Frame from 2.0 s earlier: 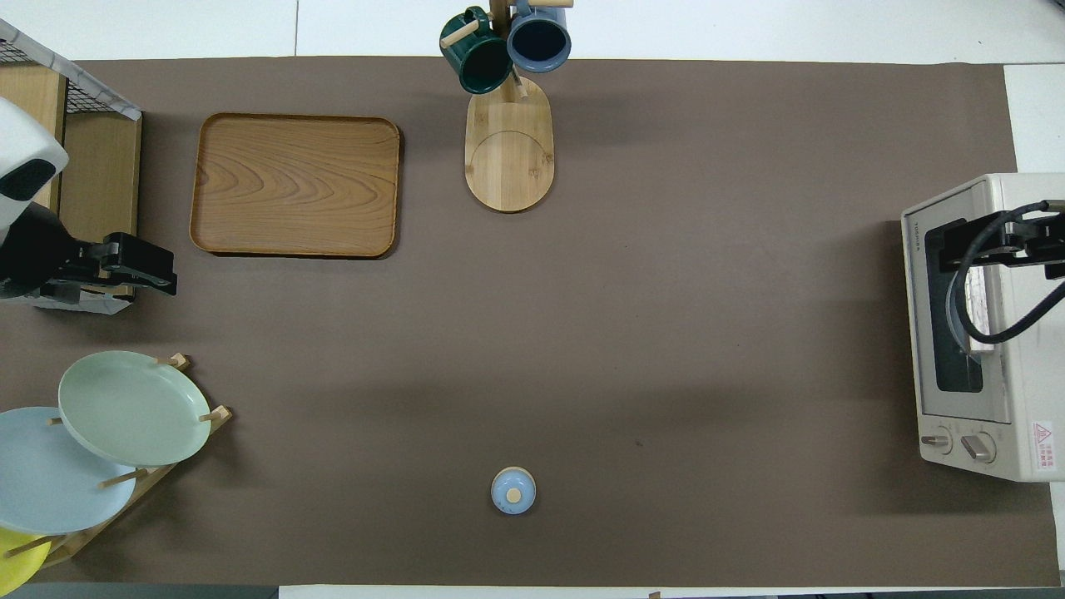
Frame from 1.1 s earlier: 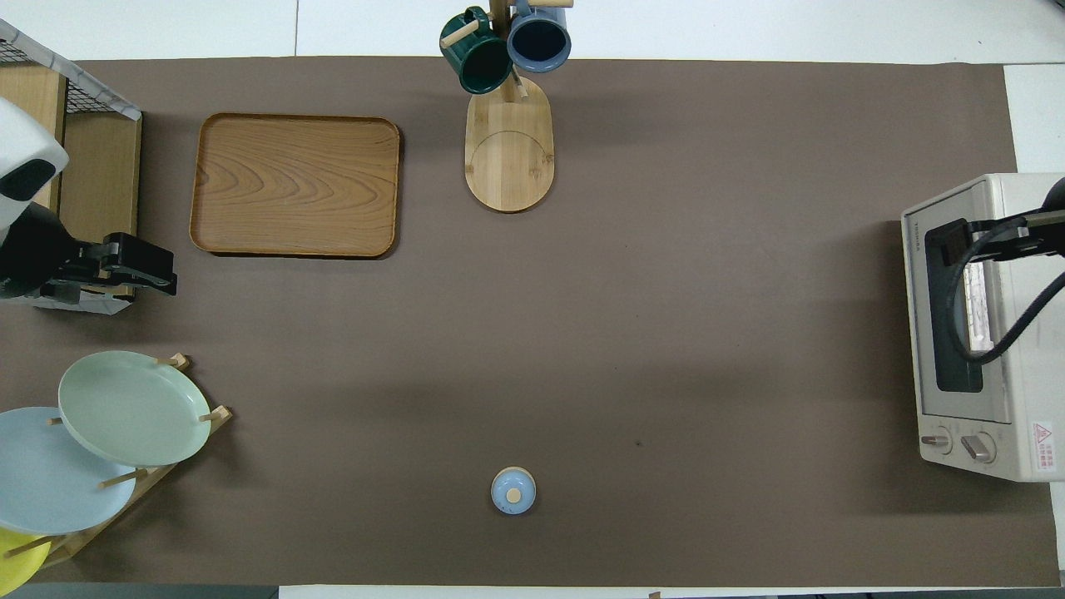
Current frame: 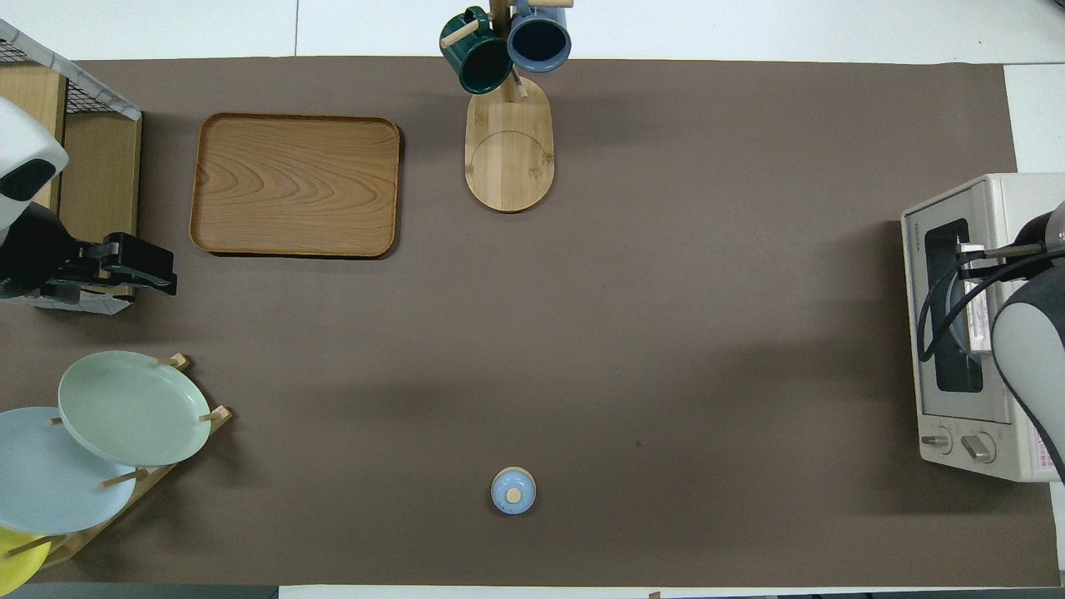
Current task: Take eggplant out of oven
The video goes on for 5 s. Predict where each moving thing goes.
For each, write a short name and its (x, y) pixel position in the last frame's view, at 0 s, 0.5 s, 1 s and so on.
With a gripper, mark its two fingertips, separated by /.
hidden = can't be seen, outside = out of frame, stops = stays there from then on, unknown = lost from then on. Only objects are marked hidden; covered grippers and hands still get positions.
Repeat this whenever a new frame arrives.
toaster oven door: (960, 304) (960, 304) (960, 304) (960, 304) (943, 304) (909, 306) (884, 309) (863, 313) stops
robot's left gripper: (165, 282)/(73, 291) (165, 282)/(73, 291) (165, 282)/(73, 291) (165, 282)/(73, 291) (165, 282)/(73, 291) (164, 282)/(73, 291) (164, 282)/(73, 291) (163, 277)/(72, 287) (162, 276)/(71, 286) (138, 271)/(47, 285) (139, 270)/(47, 284)
robot's right gripper: (985, 271)/(984, 271) (975, 276)/(974, 276) (981, 279)/(981, 279) (980, 287)/(979, 287) (956, 287)/(955, 287) (885, 290)/(884, 290) (819, 289)/(818, 289) (795, 290)/(795, 290) (752, 280)/(750, 280) (877, 278)/(840, 277) (899, 281)/(863, 281)

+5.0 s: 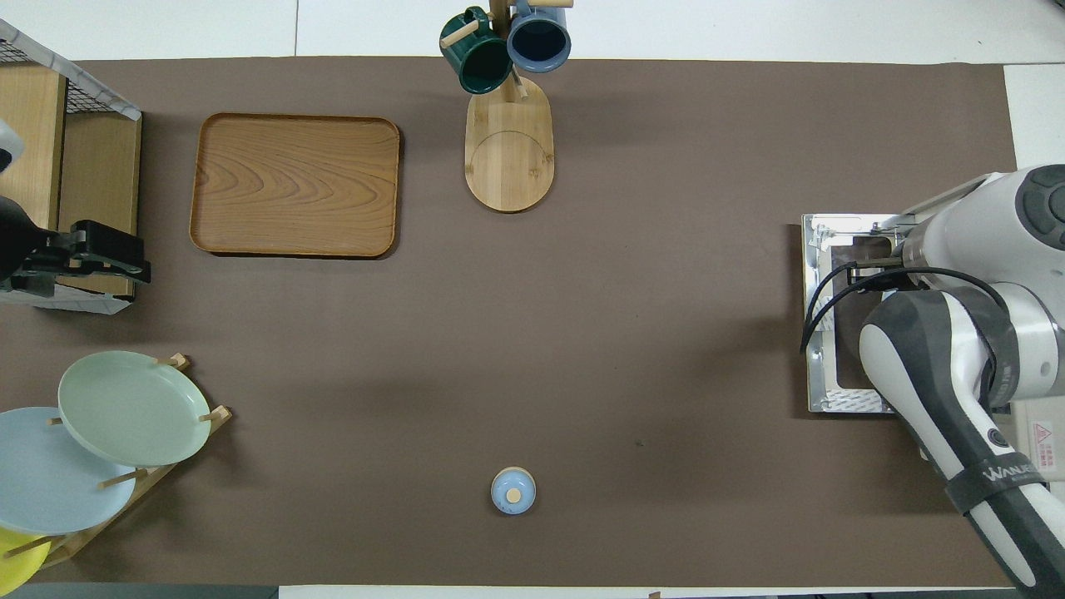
light blue plate: hidden hidden (961, 311) (954, 311) (949, 311) (944, 312) (930, 312) (771, 298) (596, 311) (558, 326) (522, 332)
dark purple eggplant: hidden hidden hidden hidden hidden hidden hidden (791, 284) (615, 292) (577, 308) (531, 325)
robot's left gripper: (139, 270)/(47, 284) (143, 271)/(51, 284) (147, 267)/(56, 279) (153, 267)/(62, 278) (155, 266)/(64, 278) (155, 265)/(64, 277) (156, 263)/(66, 275) (158, 256)/(68, 268) (167, 255)/(78, 266) (171, 254)/(82, 265) (177, 255)/(90, 266)
robot's right gripper: (900, 283)/(864, 283) (901, 292)/(868, 293) (899, 297)/(868, 297) (897, 300)/(868, 301) (895, 304)/(873, 304) (886, 308)/(884, 308) (778, 311)/(776, 311) (664, 308)/(662, 308) (535, 318)/(534, 318) (476, 348)/(475, 349) (465, 341)/(453, 343)

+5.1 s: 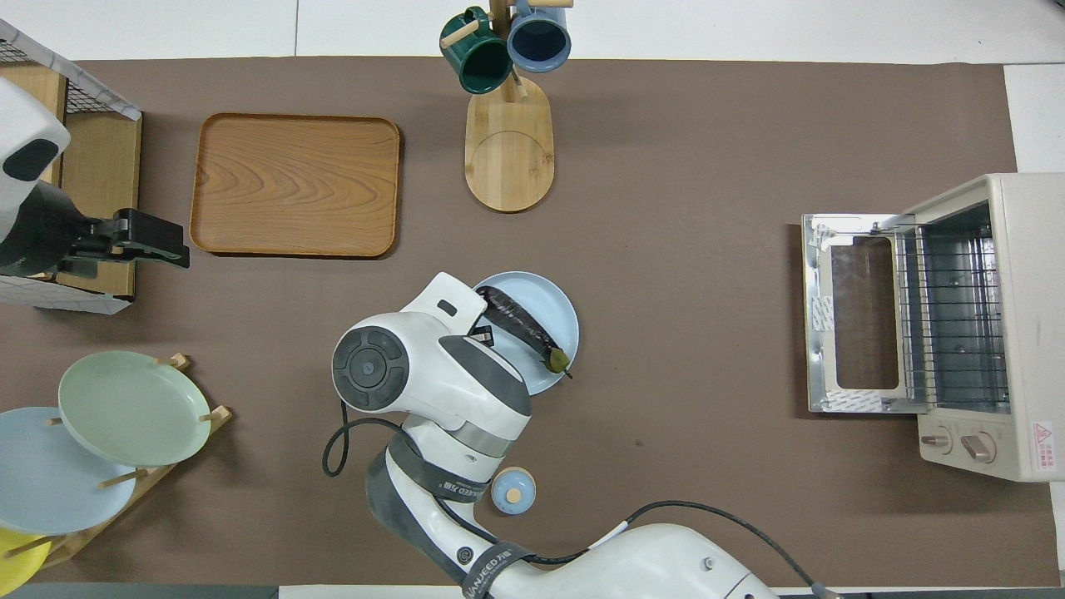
toaster oven door: (862, 313) (862, 313) (862, 313) (862, 313) (862, 313) (862, 313) (862, 313) (869, 311) (906, 308) (959, 304) (960, 304)
dark purple eggplant: (522, 328) (525, 330) (532, 324) (532, 324) (532, 324) (532, 324) (532, 324) (525, 318) (463, 281) (355, 222) (290, 194)
robot's left gripper: (178, 255)/(92, 266) (209, 244)/(128, 264) (352, 230)/(283, 262) (488, 252)/(429, 280) (541, 279)/(488, 302) (536, 284)/(493, 301) (533, 295)/(510, 304) (516, 276)/(493, 286) (405, 207)/(381, 215) (310, 183)/(285, 188) (297, 167)/(274, 168)
robot's right gripper: (469, 337)/(450, 340) (546, 272)/(512, 277) (684, 244)/(667, 245) (763, 277)/(762, 277) (776, 295)/(776, 295) (790, 297)/(790, 297) (801, 305)/(801, 305) (841, 298)/(841, 299) (944, 290)/(943, 290) (978, 277)/(977, 277) (971, 262)/(922, 266)

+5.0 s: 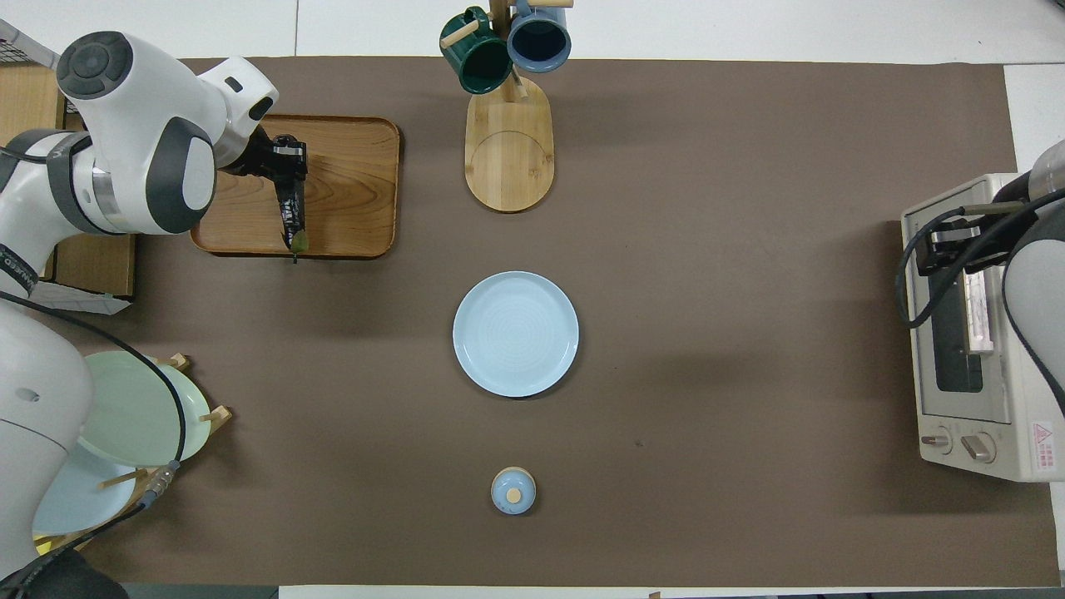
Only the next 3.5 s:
robot's left gripper: (297, 168)/(273, 170) (303, 167)/(280, 168) (315, 167)/(259, 169) (277, 158)/(211, 163) (214, 183)/(136, 191) (174, 244)/(86, 253) (173, 254)/(84, 264) (167, 307)/(74, 319)
robot's right gripper: (968, 263)/(926, 265) (1002, 250)/(912, 263) (1011, 251)/(921, 263) stops

